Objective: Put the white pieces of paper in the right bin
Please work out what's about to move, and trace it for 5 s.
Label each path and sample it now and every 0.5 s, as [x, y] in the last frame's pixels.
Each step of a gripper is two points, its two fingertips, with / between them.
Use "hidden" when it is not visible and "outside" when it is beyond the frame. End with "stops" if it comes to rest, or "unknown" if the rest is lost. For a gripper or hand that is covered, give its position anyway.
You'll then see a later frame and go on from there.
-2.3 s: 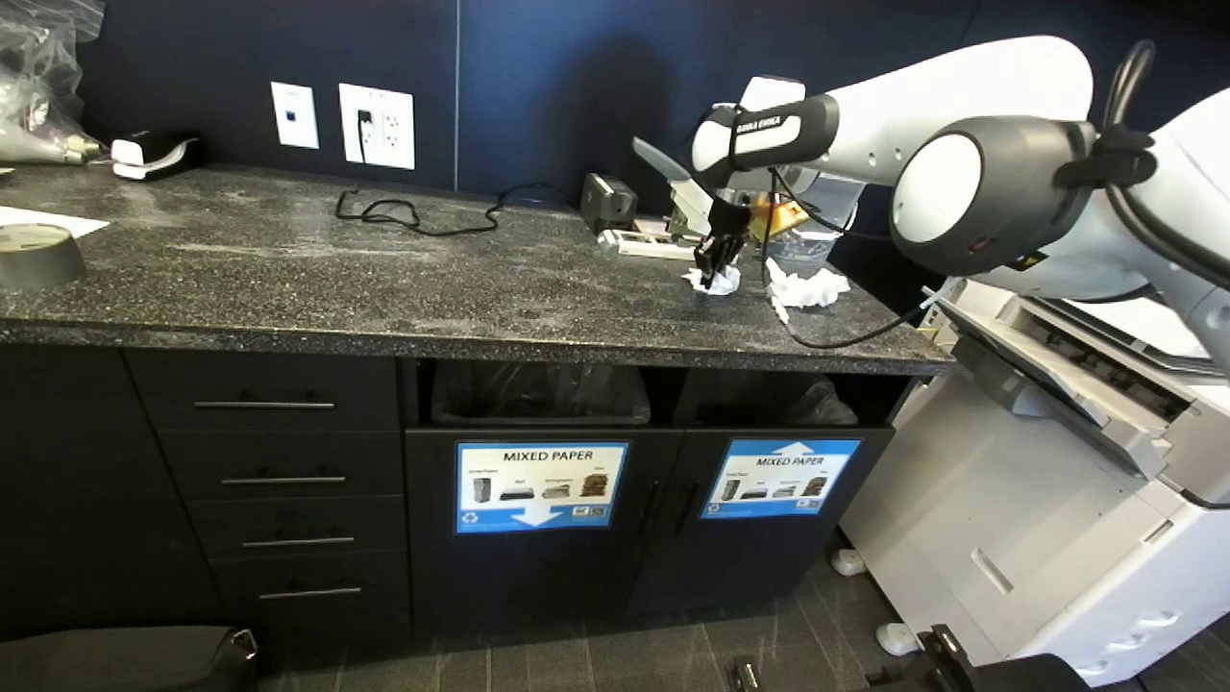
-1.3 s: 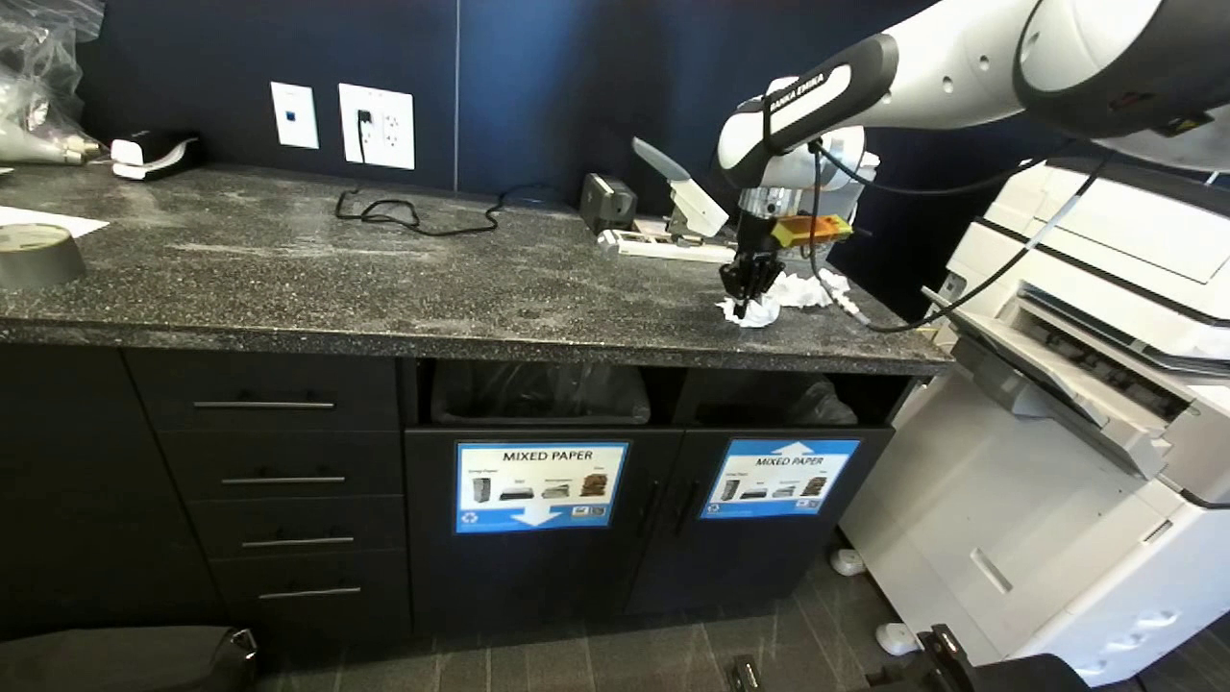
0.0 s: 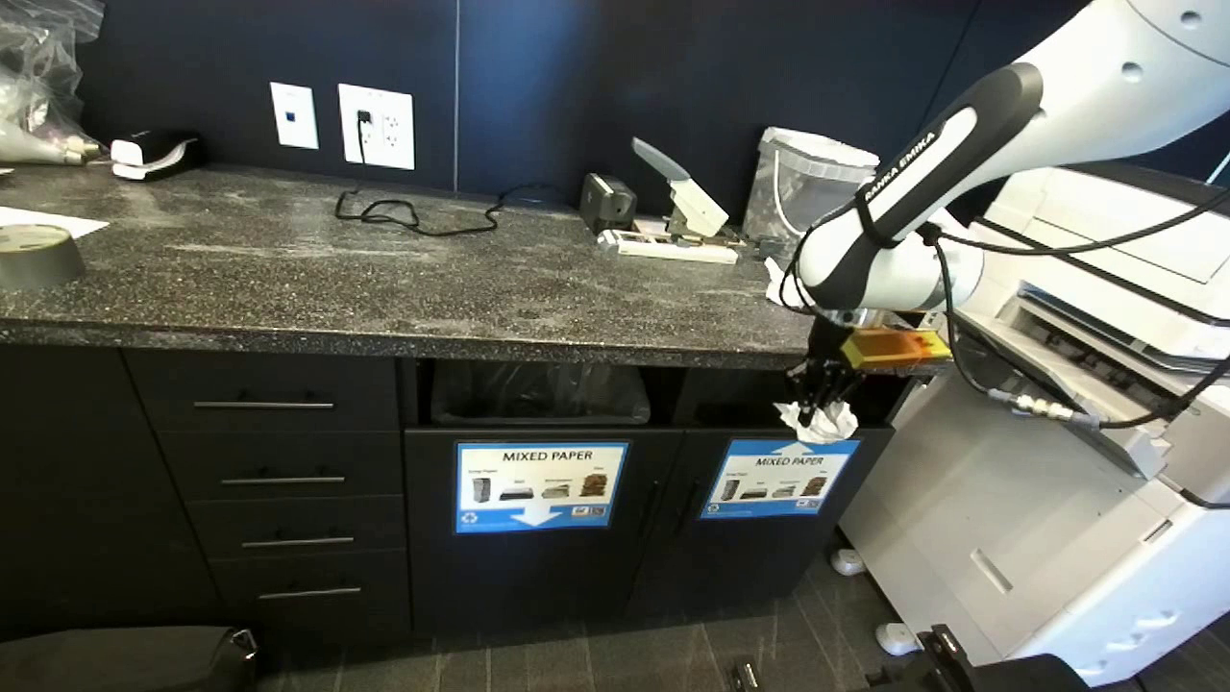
small crumpled white paper: [817, 421] [801, 429] [788, 428] [780, 413] [770, 413] [763, 413] [760, 407] [757, 400] hidden hidden hidden
gripper: [810, 421]/[805, 422] [792, 440]/[786, 441] [779, 425]/[774, 425] [771, 410]/[766, 410] [762, 412]/[757, 412] [756, 414]/[750, 414] [755, 405]/[750, 405] [750, 396]/[745, 396] [755, 397]/[729, 395] [765, 393]/[725, 393] [772, 411]/[732, 415]

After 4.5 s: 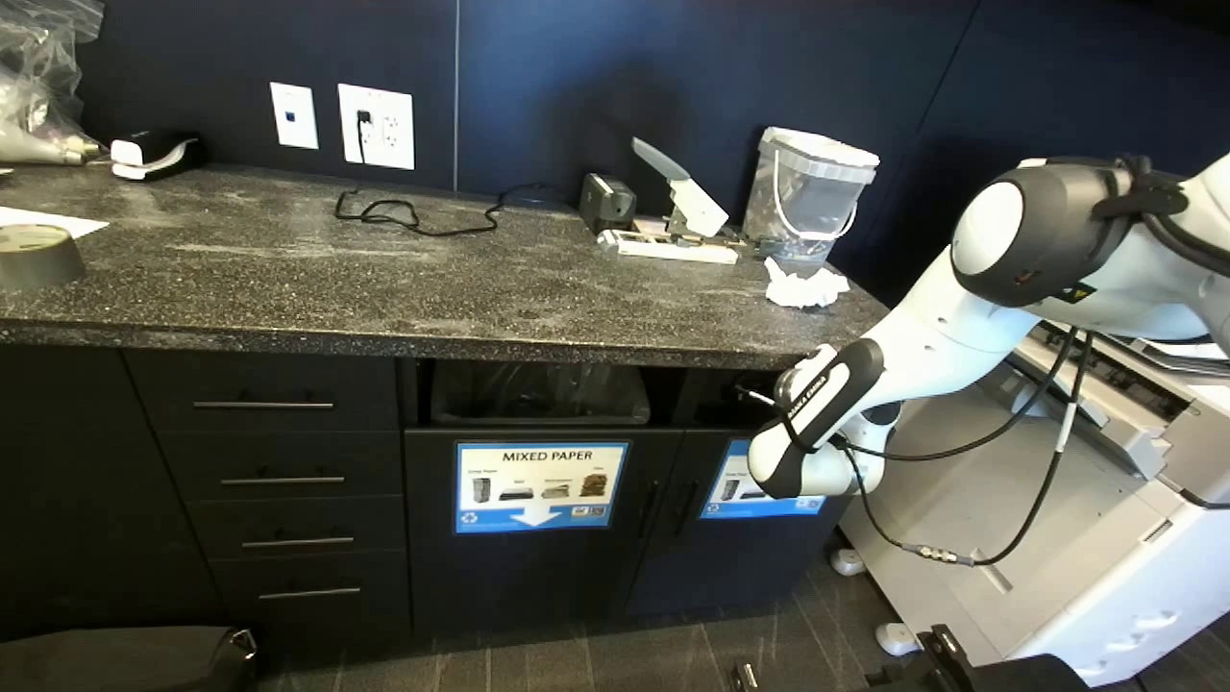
large crumpled white paper: [805, 286] [805, 286] [805, 286] [805, 286] [805, 286] [805, 286] [805, 286] [811, 289] [836, 304] stops
gripper: [764, 392]/[724, 392] [771, 410]/[731, 413] [807, 405]/[764, 413] [853, 337]/[811, 349] [872, 261]/[828, 273] [841, 251]/[801, 262] [817, 259]/[786, 273] [814, 272]/[791, 288] [809, 285]/[790, 303] [816, 285]/[797, 304] [827, 286]/[806, 303]

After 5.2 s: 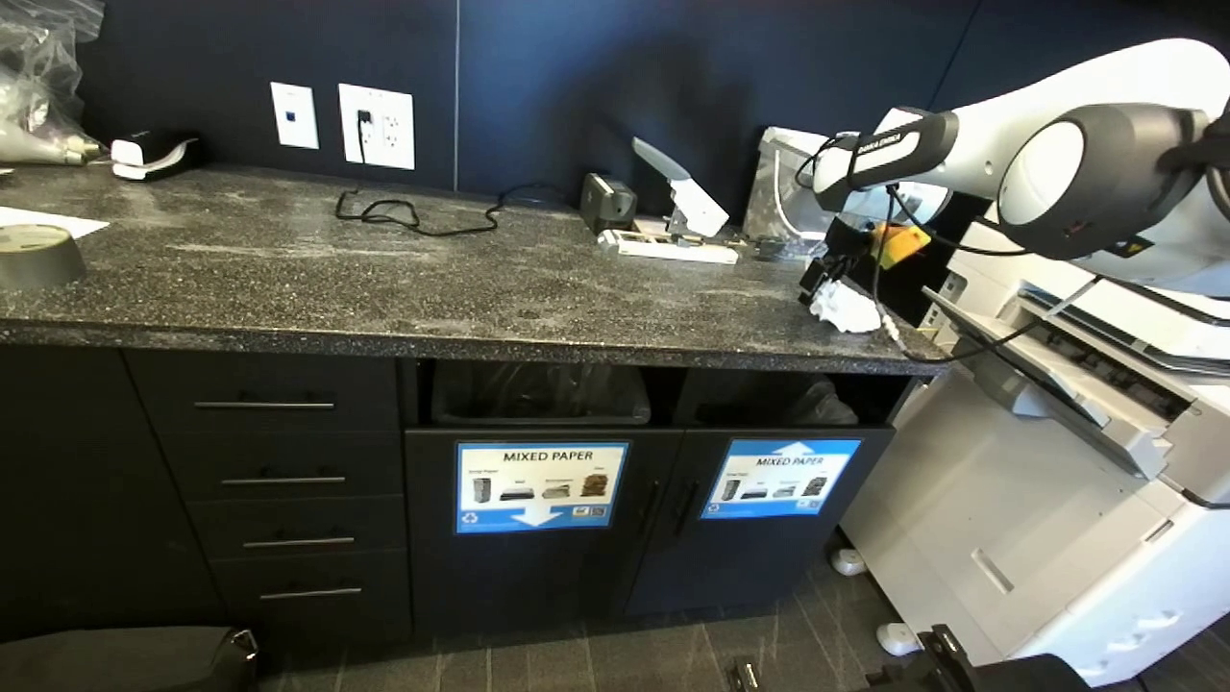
large crumpled white paper: [844, 306] [845, 306] [848, 304] [844, 303] [834, 303] [825, 302] [832, 324] [839, 347] [843, 373] [827, 414] [810, 420]
gripper: [831, 288]/[807, 303] [843, 295]/[812, 305] [847, 300]/[817, 306] [838, 306]/[826, 308] [831, 307]/[826, 308] [812, 307]/[807, 307] [814, 320]/[809, 321] [818, 341]/[813, 341] [826, 381]/[821, 381] [808, 411]/[802, 411] [768, 414]/[763, 414]

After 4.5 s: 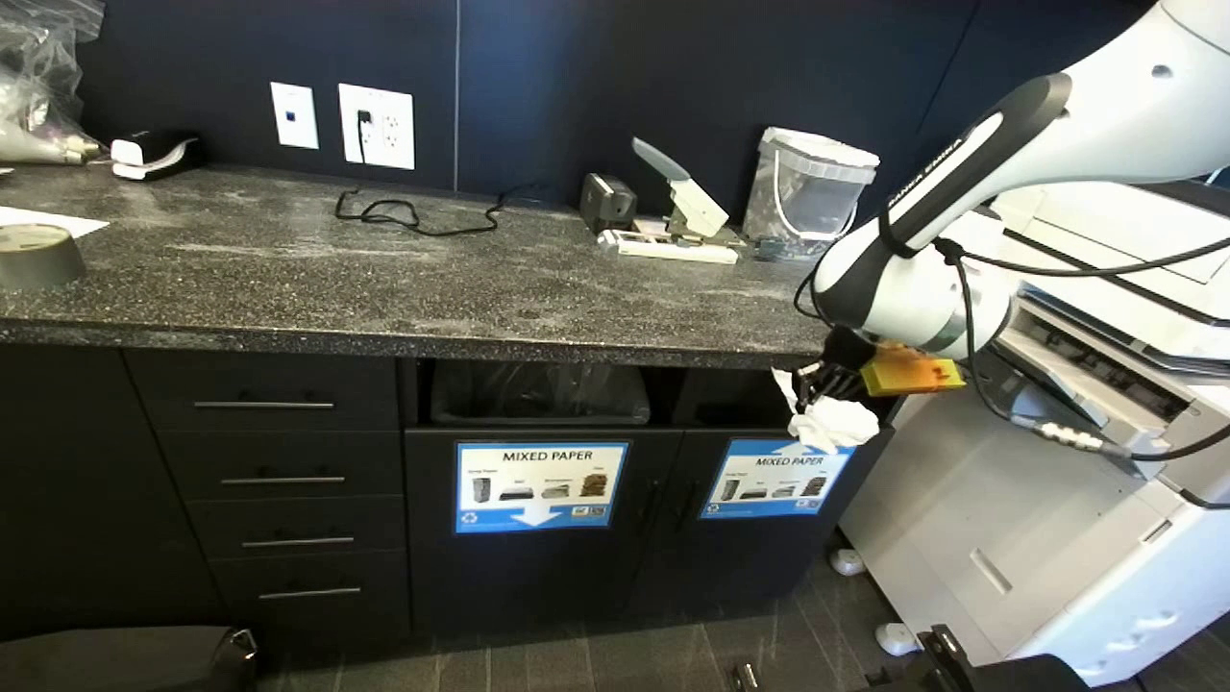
large crumpled white paper: [826, 417] [809, 421] [792, 424] [777, 426] [769, 421] [761, 416] [756, 412] [753, 408] [751, 405] hidden hidden
gripper: [805, 411]/[799, 411] [767, 415]/[762, 416] [772, 425]/[767, 426] [760, 399]/[755, 399] [751, 396]/[745, 396] [751, 395]/[746, 395] [755, 391]/[750, 391] [758, 379]/[753, 379] [760, 378]/[745, 376] [763, 378]/[727, 376] [762, 383]/[723, 385]

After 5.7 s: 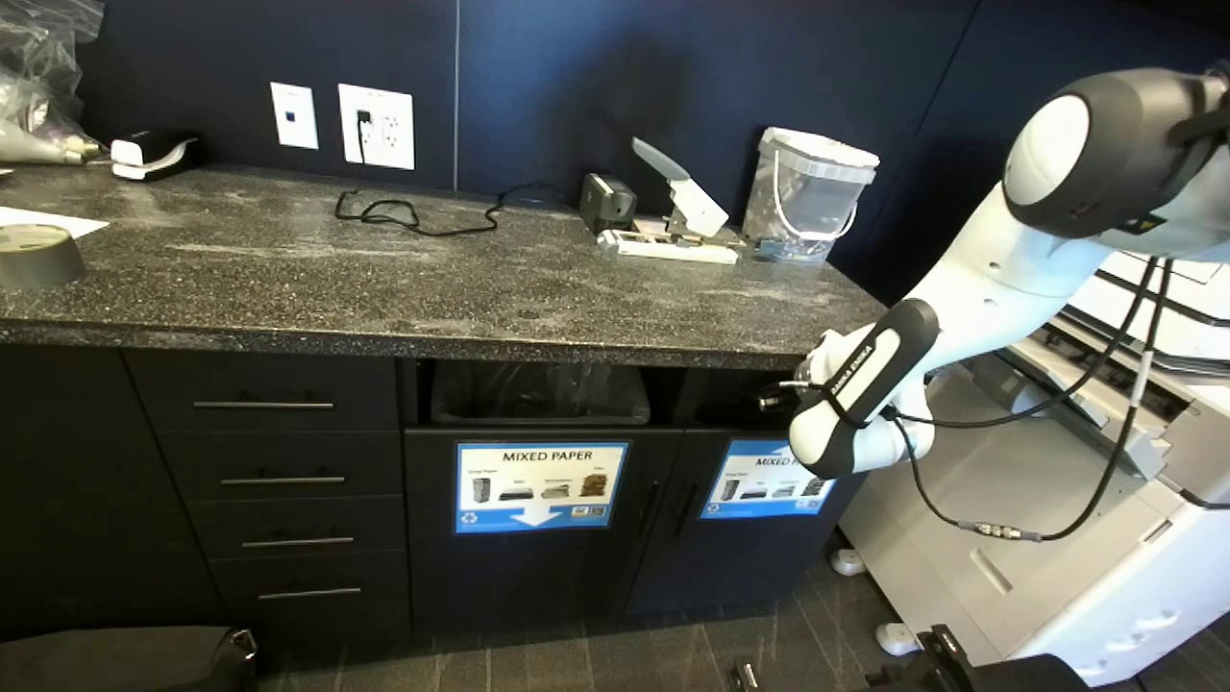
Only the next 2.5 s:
gripper: [784, 407]/[745, 415] [825, 394]/[783, 405] [869, 360]/[821, 367] [944, 332]/[889, 340] [990, 322]/[920, 326] [1008, 331]/[931, 332]

